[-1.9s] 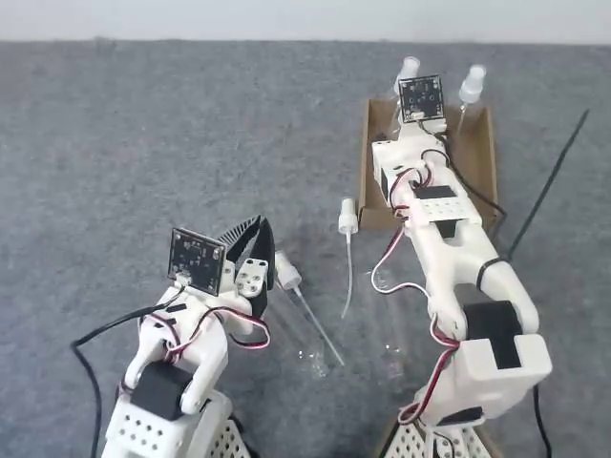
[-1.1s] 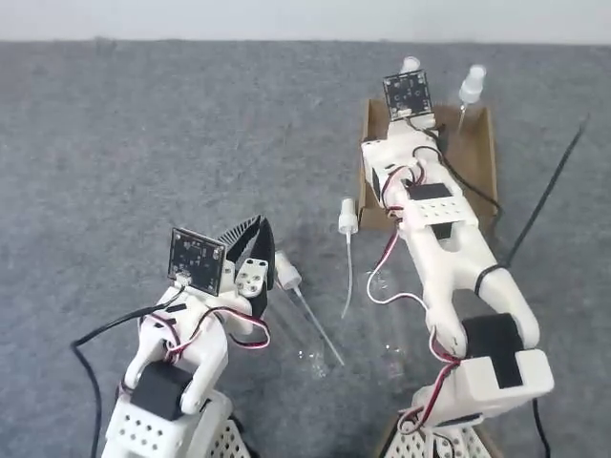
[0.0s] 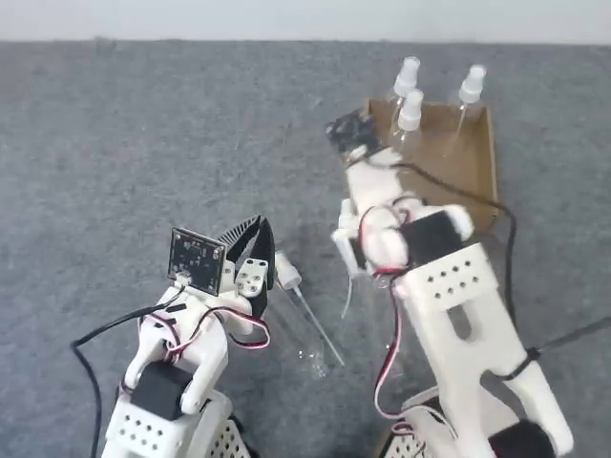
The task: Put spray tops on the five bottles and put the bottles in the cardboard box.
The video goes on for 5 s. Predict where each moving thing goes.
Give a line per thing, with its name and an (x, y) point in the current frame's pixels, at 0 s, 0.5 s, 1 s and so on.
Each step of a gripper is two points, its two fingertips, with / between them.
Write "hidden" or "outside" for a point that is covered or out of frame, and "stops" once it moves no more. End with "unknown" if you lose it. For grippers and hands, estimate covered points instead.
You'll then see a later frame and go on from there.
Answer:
clear plastic bottle: (387, 323) (387, 323) hidden hidden hidden hidden hidden hidden hidden (546, 279) (548, 284)
right gripper: (351, 221)/(397, 202) (355, 303)/(384, 288) (393, 305)/(416, 297) (479, 295)/(499, 293) (550, 293)/(569, 290) (575, 286)/(594, 284) (578, 286)/(597, 282) (561, 296)/(580, 291) (531, 292)/(550, 284) (541, 271)/(559, 258) (563, 277)/(576, 253)

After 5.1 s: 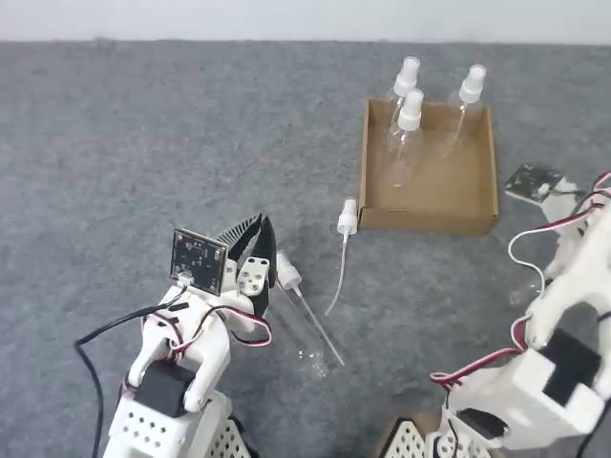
clear plastic bottle: (296, 329) (296, 329) (296, 329) (296, 329) (296, 329) (296, 329) (296, 329) (296, 329) (300, 328) (309, 326) (317, 319)
white spray top with tube: (304, 299) (304, 299) (304, 299) (304, 299) (304, 299) (304, 299) (304, 299) (304, 299) (308, 295) (319, 284) (332, 276)
left gripper: (262, 214)/(268, 216) (262, 214)/(268, 216) (262, 214)/(268, 216) (262, 214)/(268, 216) (262, 214)/(268, 216) (262, 214)/(268, 216) (264, 220)/(271, 222) (267, 244)/(274, 247) (267, 272)/(274, 277) (270, 284)/(277, 290) (284, 256)/(291, 261)
right gripper: (565, 282)/(576, 256) (559, 296)/(565, 258) (552, 307)/(575, 272) (536, 296)/(571, 266) (528, 296)/(566, 265) (526, 312)/(561, 274) (525, 315)/(562, 282) (533, 310)/(571, 285) stops

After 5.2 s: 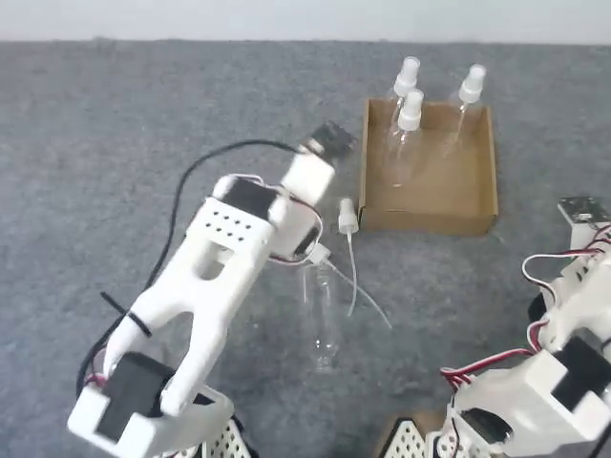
white spray top with tube: (349, 245) (349, 245) (349, 245) (349, 245) (349, 246) (344, 247) (330, 249) (311, 247) hidden hidden hidden
clear plastic bottle: (321, 316) (318, 316) (316, 316) (316, 316) (316, 316) (316, 316) (316, 316) (305, 320) (300, 317) stops
white spray top with tube: (337, 273) (336, 275) (335, 277) (335, 277) (335, 277) (335, 277) (335, 277) (329, 283) (320, 290) stops
left gripper: (290, 245)/(297, 250) (296, 240)/(304, 242) (303, 228)/(314, 229) (313, 210)/(331, 212) (322, 202)/(346, 207) (323, 207)/(349, 212) (318, 212)/(340, 214) (306, 212)/(326, 216) (270, 183)/(289, 188) (242, 238)/(259, 246) (231, 297)/(247, 308)

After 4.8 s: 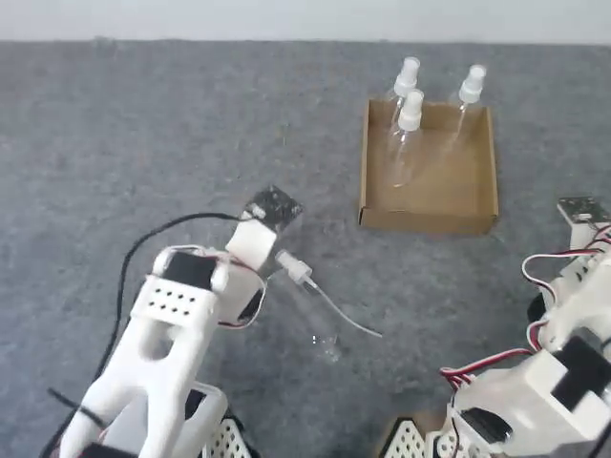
white spray top with tube: hidden hidden hidden hidden (227, 302) (221, 298) (214, 293) (208, 293) (214, 298) (218, 294) (218, 282)
clear plastic bottle: (304, 314) (309, 313) (323, 310) (312, 308) stops
white spray top with tube: (320, 290) (325, 284) (337, 268) stops
left gripper: (227, 284)/(243, 295) (242, 296)/(257, 307) (265, 278)/(280, 288) (227, 251)/(245, 257) (231, 256)/(250, 261) (227, 251)/(246, 257) (221, 245)/(240, 250) (216, 242)/(235, 247) (219, 242)/(238, 245) (228, 226)/(248, 224) (225, 216)/(246, 214)
right gripper: (533, 311)/(570, 285) (529, 313)/(567, 287) (529, 313)/(567, 287) (529, 313)/(567, 287) (536, 305)/(573, 282) (541, 303)/(578, 281) (546, 302)/(582, 281) (547, 304)/(583, 282) (528, 311)/(566, 288) (503, 294)/(541, 275) (418, 287)/(455, 266)

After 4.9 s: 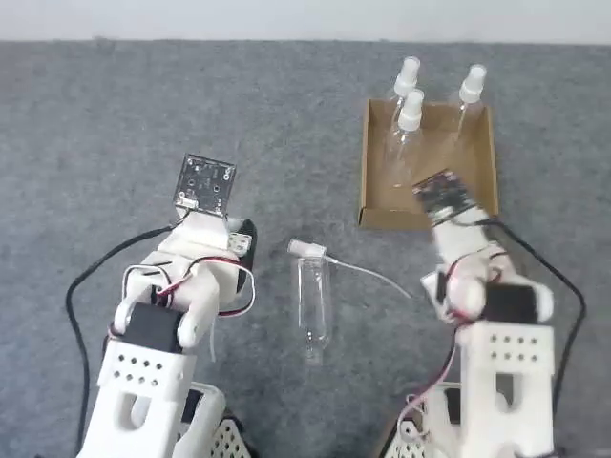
clear plastic bottle: hidden hidden hidden (310, 270) (307, 273) (305, 276) (302, 276) (298, 260) (296, 229) (297, 242) (289, 250)
white spray top with tube: (218, 294) (220, 234) (204, 192) (189, 188) (218, 204) (247, 221) (260, 221) (258, 211) (256, 198) (282, 209) (273, 218)
left gripper: (228, 225)/(248, 223) (214, 182)/(237, 179) (175, 144)/(198, 138) (143, 135)/(167, 126) (185, 155)/(208, 150) (226, 174)/(250, 174) (243, 179)/(270, 178) (240, 172)/(271, 171) (236, 160)/(269, 161) (215, 140)/(251, 139) (212, 153)/(246, 154)
right gripper: (432, 286)/(470, 267) (362, 289)/(396, 263) (303, 284)/(336, 251) (276, 276)/(310, 238) (271, 285)/(302, 242) (266, 293)/(293, 246) (262, 290)/(290, 245) (260, 268)/(292, 227) (264, 235)/(297, 198) (264, 230)/(300, 201) (259, 239)/(294, 212)

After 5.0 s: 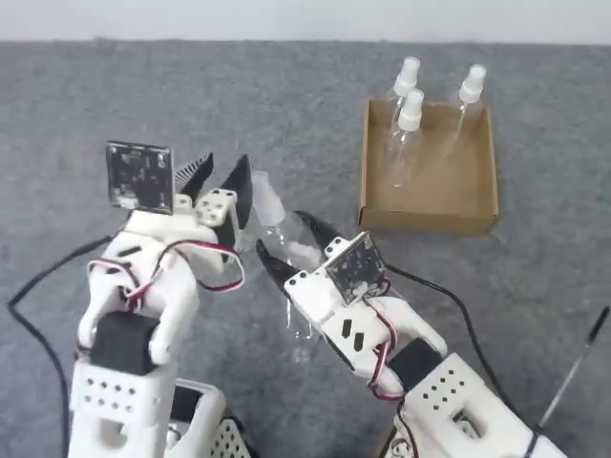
clear plastic bottle: (289, 250) (300, 248) (295, 183) (270, 195) (308, 214) hidden hidden hidden hidden hidden hidden
white spray top with tube: (273, 218) (284, 216) (280, 152) (251, 163) (296, 183) (419, 129) (462, 112) (480, 109) (471, 118) (468, 123) (468, 123)
left gripper: (212, 153)/(246, 154) (171, 155)/(203, 154) (218, 208)/(275, 217) (240, 220)/(301, 251) (245, 218)/(308, 245) (245, 218)/(308, 239) (233, 214)/(271, 225) (219, 209)/(225, 210) stops
right gripper: (259, 239)/(294, 212) (271, 242)/(310, 214) (266, 181)/(309, 160) (241, 196)/(283, 172) (268, 198)/(314, 182) (384, 148)/(433, 140) (429, 134)/(476, 131) (452, 132)/(495, 132) (447, 138)/(491, 138) (445, 142)/(489, 142) (442, 143)/(491, 142)

